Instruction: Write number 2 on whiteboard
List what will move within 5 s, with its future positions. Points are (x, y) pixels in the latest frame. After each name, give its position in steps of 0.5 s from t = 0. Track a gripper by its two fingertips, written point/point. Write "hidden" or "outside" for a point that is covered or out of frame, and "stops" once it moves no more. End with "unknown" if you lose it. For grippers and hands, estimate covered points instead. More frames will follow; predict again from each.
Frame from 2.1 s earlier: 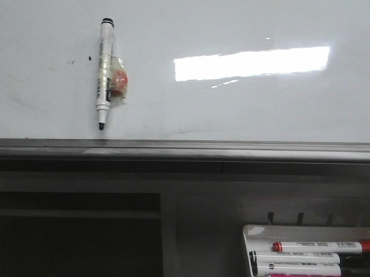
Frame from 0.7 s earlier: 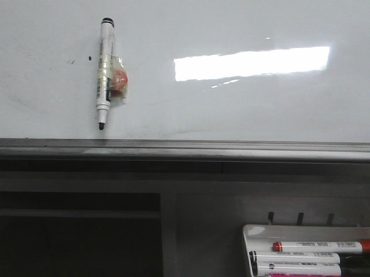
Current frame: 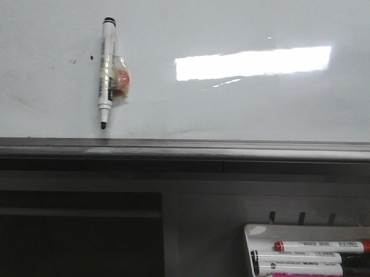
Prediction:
white marker with red magnet: (108, 74) (108, 74) (108, 74) (112, 72) (118, 17) (112, 31) (108, 38) (107, 44) (160, 20) (220, 11) (251, 31)
left gripper: outside (96, 58)/(58, 69) (118, 107)/(85, 113) (112, 115)/(95, 118) (95, 89)/(105, 59) (78, 102)/(87, 72) (71, 109)/(82, 81) (68, 113)/(80, 85) outside outside outside
right gripper: outside outside outside outside outside outside (142, 0)/(163, 12) (98, 5)/(135, 9) outside outside (234, 19)/(248, 18)

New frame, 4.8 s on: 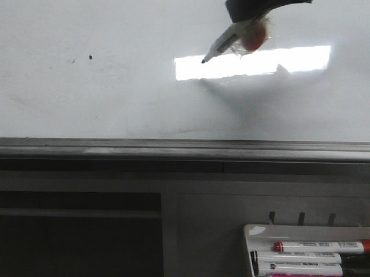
white marker with red magnet: (247, 28) (257, 37) (264, 60) (271, 82) (300, 101) (369, 92) hidden hidden hidden hidden hidden
right gripper: (230, 14)/(244, 14) (240, 26)/(254, 24) (248, 48)/(261, 46) (255, 69)/(268, 68) (281, 88)/(295, 87) outside outside outside outside outside outside

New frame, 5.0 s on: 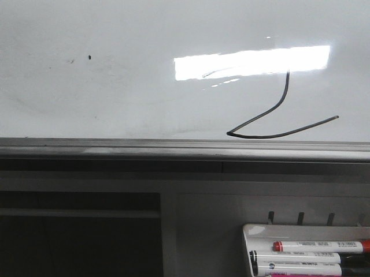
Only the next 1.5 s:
white marker with red magnet: hidden hidden (65, 5) (134, 43)
left gripper: outside outside (92, 29)/(77, 40) (146, 76)/(131, 82)

